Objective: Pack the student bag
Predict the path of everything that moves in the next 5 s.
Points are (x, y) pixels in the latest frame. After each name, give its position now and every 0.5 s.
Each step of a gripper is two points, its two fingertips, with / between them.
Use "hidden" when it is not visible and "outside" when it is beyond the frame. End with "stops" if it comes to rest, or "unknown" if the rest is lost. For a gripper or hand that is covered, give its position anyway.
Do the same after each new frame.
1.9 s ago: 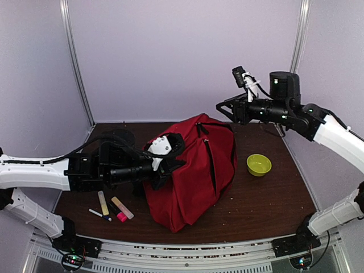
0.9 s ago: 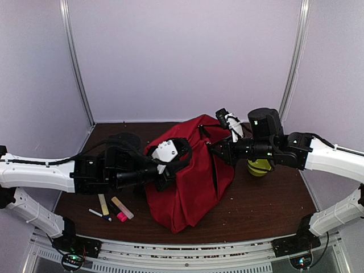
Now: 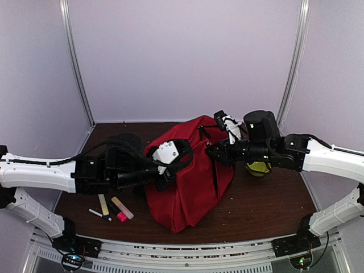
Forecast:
red backpack: (190, 172) (186, 173) (183, 173) (182, 172) (182, 172) (182, 172) (184, 171) (194, 182) (201, 190) stops
robot's left gripper: (187, 163)/(188, 163) (183, 164)/(184, 165) (174, 165)/(174, 166) (167, 161)/(168, 162) (166, 160)/(166, 160) (167, 161)/(167, 162) (162, 160)/(163, 160) (154, 148)/(157, 151) (133, 162)/(148, 166) (100, 187)/(115, 185) (97, 201)/(110, 198)
robot's right gripper: (206, 151)/(209, 149) (208, 156)/(208, 156) (214, 190)/(215, 190) (219, 210)/(220, 210) (217, 203)/(223, 197) (208, 170)/(217, 164) (217, 169)/(218, 168) (223, 172)/(224, 172) (221, 171)/(225, 170) (217, 162)/(224, 160) (217, 163)/(224, 160)

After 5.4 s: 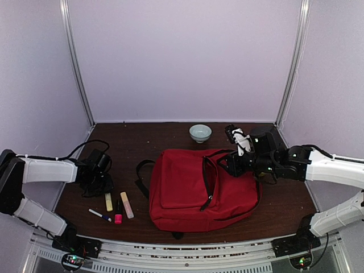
yellow highlighter: (108, 199) (115, 185) (138, 135) (174, 123) (182, 127) (192, 141) (205, 160) (212, 173) (212, 181) (211, 183) (206, 185)
robot's left gripper: (106, 193)/(110, 191) (102, 183)/(106, 182) (138, 117)/(142, 117) (178, 104)/(181, 106) (186, 107)/(189, 109) (152, 114)/(174, 121) (146, 171)/(167, 173) (153, 173)/(172, 174) (160, 164)/(178, 167) (164, 171)/(171, 173) (164, 172)/(169, 173)
robot's right gripper: (218, 161)/(224, 158) (218, 160)/(225, 156) (188, 147)/(189, 137) (177, 139)/(175, 130) (176, 137)/(175, 133) (187, 150)/(188, 148) (205, 171)/(209, 170) (212, 182)/(217, 181) (206, 191)/(211, 189) (208, 187)/(218, 184) (207, 186)/(212, 184)

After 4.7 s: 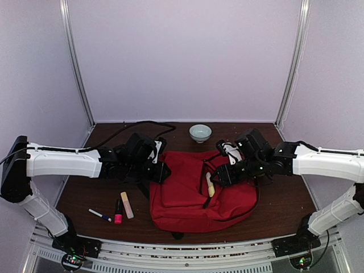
yellow highlighter: (210, 184) (204, 185) (196, 183) stops
pink and black highlighter: (118, 212) (118, 212) (118, 212) (118, 212) (118, 212) (120, 211) (121, 202) (136, 169) (160, 146) (168, 140) (192, 144)
robot's left gripper: (165, 172)/(170, 173) (163, 173)/(168, 174) (157, 171)/(164, 173) (134, 164)/(152, 166) (114, 204)/(125, 204) (114, 214)/(126, 214) (118, 207)/(125, 207) (128, 167)/(135, 168) (163, 145)/(170, 149) (166, 141)/(173, 146) (157, 141)/(180, 153)
robot's right gripper: (210, 181)/(220, 178) (202, 187)/(205, 185) (181, 182)/(185, 182) (192, 174)/(202, 172) (206, 161)/(216, 157) (208, 168)/(218, 163) (209, 167)/(219, 162) (205, 155)/(213, 150) (180, 141)/(187, 137) (169, 133)/(172, 132) (191, 128)/(193, 128)

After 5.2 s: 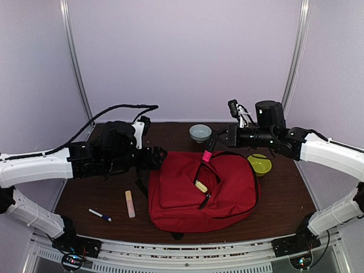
pink and black highlighter: (210, 147) (207, 181) (201, 185) (204, 186) stops
pale orange highlighter: (130, 204) (130, 204) (130, 204) (130, 204) (130, 204) (130, 202) (128, 185) (165, 148) (172, 142) (176, 152) (188, 174)
robot's left gripper: (148, 150)/(168, 155) (157, 183)/(174, 189) (155, 183)/(172, 188) (147, 174)/(165, 179) (114, 205)/(133, 205) (126, 205)/(133, 205) (125, 184)/(131, 185) (161, 153)/(167, 156) (168, 148)/(175, 151) (158, 145)/(183, 160) (140, 166)/(158, 171)
robot's right gripper: (212, 137)/(214, 137) (208, 173)/(209, 173) (194, 183)/(199, 184) (205, 170)/(215, 167) (213, 168)/(223, 163) (214, 171)/(224, 166) (210, 168)/(219, 163) (188, 140)/(192, 137) (174, 144)/(176, 143) (178, 140)/(179, 140) (207, 154)/(209, 154)

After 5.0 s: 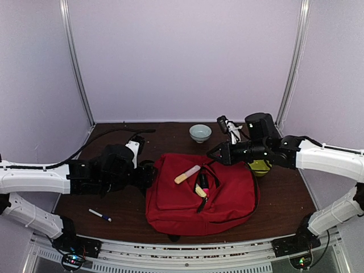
pale orange highlighter: (188, 174) (187, 174) (186, 173) (184, 168) (191, 146) (195, 132) (201, 139) (209, 155) (207, 179) (200, 184) (200, 186)
robot's left gripper: (140, 166)/(158, 171) (181, 173)/(191, 181) (177, 176)/(184, 181) (175, 172)/(179, 175) (187, 150)/(192, 155) (189, 140)/(194, 144) (185, 137)/(199, 149) (151, 160)/(171, 166) (154, 179)/(169, 182) (162, 180)/(163, 180) (162, 177)/(162, 177)
robot's right gripper: (207, 154)/(209, 154) (208, 160)/(212, 159) (214, 159)/(217, 158) (215, 157)/(218, 156) (206, 136)/(210, 135) (200, 124)/(205, 125) (198, 125)/(200, 125) (209, 150)/(212, 150) (203, 173)/(205, 173) (198, 179)/(200, 180) (206, 183)/(216, 180)

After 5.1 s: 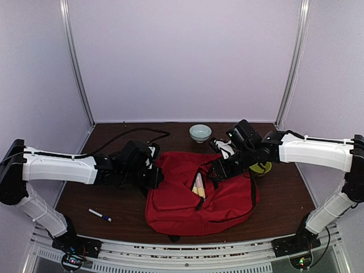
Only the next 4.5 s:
robot's left gripper: (162, 177)/(162, 177) (162, 177)/(163, 177) (162, 177)/(162, 177) (152, 172)/(163, 173) (118, 182)/(137, 180) (94, 206)/(116, 197) (89, 224)/(107, 209) (105, 221)/(116, 214) (109, 219)/(110, 218) (109, 194)/(111, 194)
robot's right gripper: (207, 178)/(216, 175) (191, 190)/(199, 187) (180, 188)/(182, 189) (192, 175)/(195, 175) (203, 164)/(209, 161) (206, 172)/(212, 169) stops

